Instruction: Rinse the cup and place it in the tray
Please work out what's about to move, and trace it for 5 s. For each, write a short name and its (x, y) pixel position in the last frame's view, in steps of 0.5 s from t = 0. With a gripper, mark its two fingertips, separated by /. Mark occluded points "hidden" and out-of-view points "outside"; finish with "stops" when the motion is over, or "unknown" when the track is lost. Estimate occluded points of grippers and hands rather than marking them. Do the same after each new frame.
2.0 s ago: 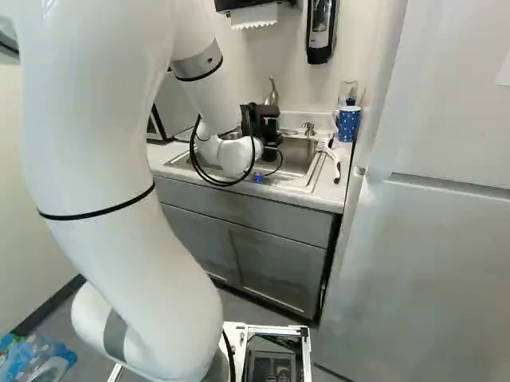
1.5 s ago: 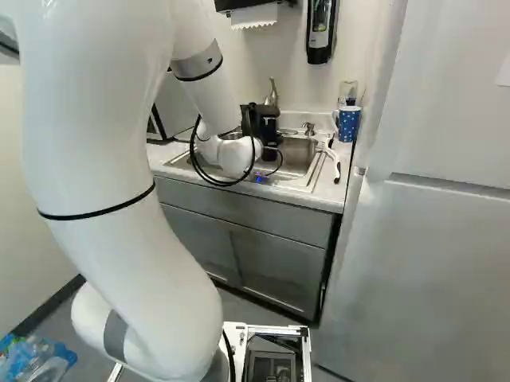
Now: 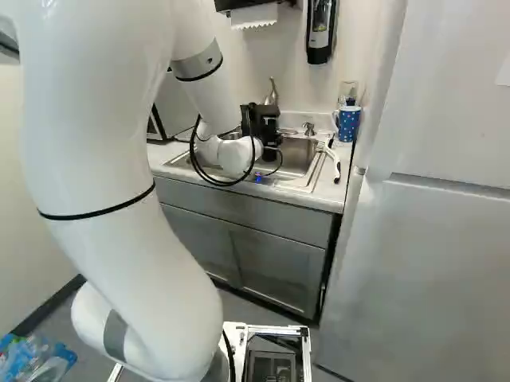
dark blue cup: (269, 142) (269, 142) (269, 142) (269, 142) (269, 142) (269, 142) (268, 142) (259, 142) (248, 139) (236, 134) (225, 129)
black robot gripper: (259, 135)/(279, 137) (259, 135)/(279, 137) (259, 135)/(279, 137) (259, 135)/(279, 137) (259, 135)/(279, 137) (259, 135)/(279, 137) (258, 135)/(278, 137) (249, 135)/(269, 137) (238, 132)/(258, 133) (226, 126)/(246, 128) (214, 121)/(234, 123)

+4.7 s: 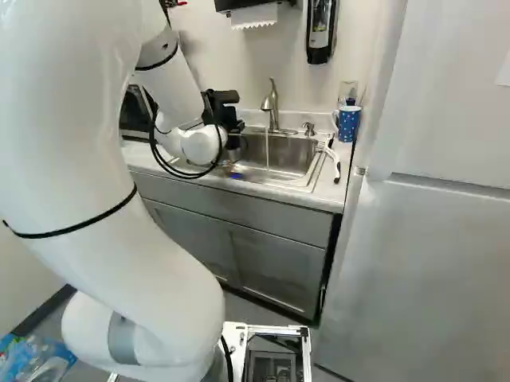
dark blue cup: (231, 131) (220, 128) (211, 124) stops
black robot gripper: (221, 123)/(241, 125) (210, 120)/(230, 122) (201, 117)/(221, 118) (202, 115)/(221, 120) (203, 114)/(221, 123) (205, 113)/(220, 125) (207, 112)/(218, 127) (209, 112)/(217, 129) (212, 112)/(215, 131) (214, 112)/(213, 131) (216, 113)/(211, 131)

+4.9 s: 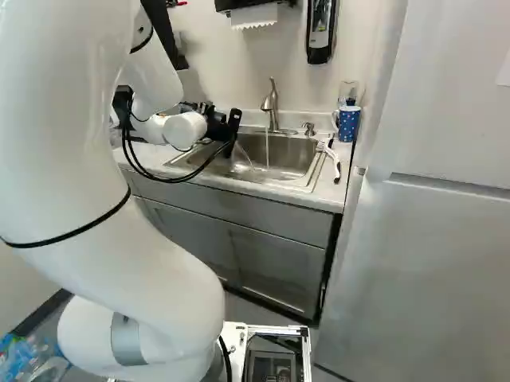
black robot gripper: (216, 113)/(211, 131) (217, 113)/(211, 131) (217, 113)/(211, 131) (217, 113)/(211, 131) (214, 112)/(214, 131) (211, 112)/(216, 131) (209, 112)/(217, 129) (207, 112)/(219, 127) (204, 113)/(220, 124) (203, 114)/(221, 122) (202, 115)/(221, 120)

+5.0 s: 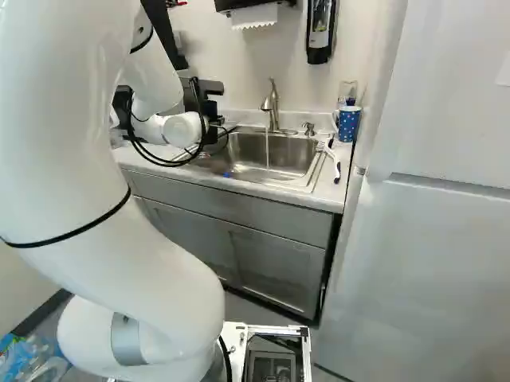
black robot gripper: (202, 115)/(221, 120) (201, 117)/(221, 118) (200, 115)/(220, 115) (197, 112)/(217, 113) (194, 110)/(214, 111) (194, 111)/(214, 111) (193, 112)/(214, 113) (192, 114)/(214, 114) (188, 114)/(219, 114) (185, 110)/(220, 110) (184, 103)/(219, 103)

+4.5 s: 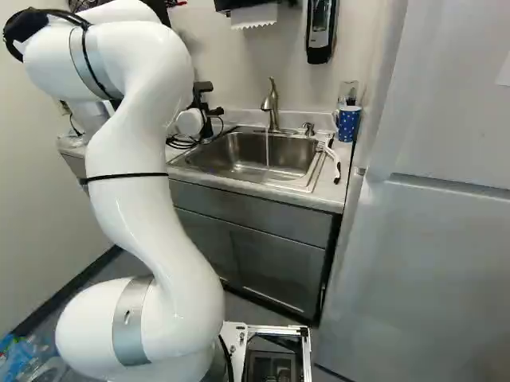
black robot gripper: (185, 110)/(220, 110) (184, 103)/(219, 103) (183, 96)/(218, 96) (182, 91)/(218, 91) (184, 87)/(220, 87) (190, 83)/(226, 83) (198, 77)/(234, 77) (208, 70)/(245, 71) (220, 68)/(257, 68) (230, 67)/(266, 68) (235, 69)/(271, 71)

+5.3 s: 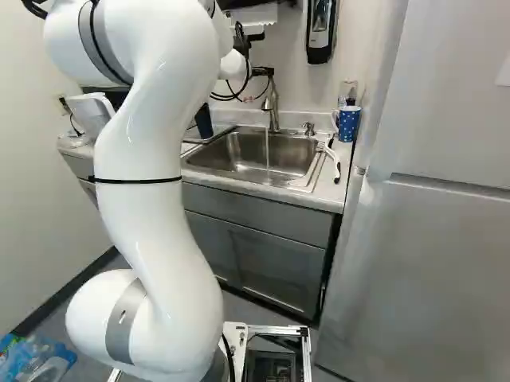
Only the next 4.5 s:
black robot gripper: (236, 71)/(271, 72) (235, 73)/(270, 74) (233, 74)/(269, 75) (232, 74)/(269, 76) (236, 76)/(275, 79) (242, 86)/(282, 88) (242, 107)/(284, 108) (240, 120)/(282, 122) (240, 121)/(283, 123) (243, 109)/(284, 110)

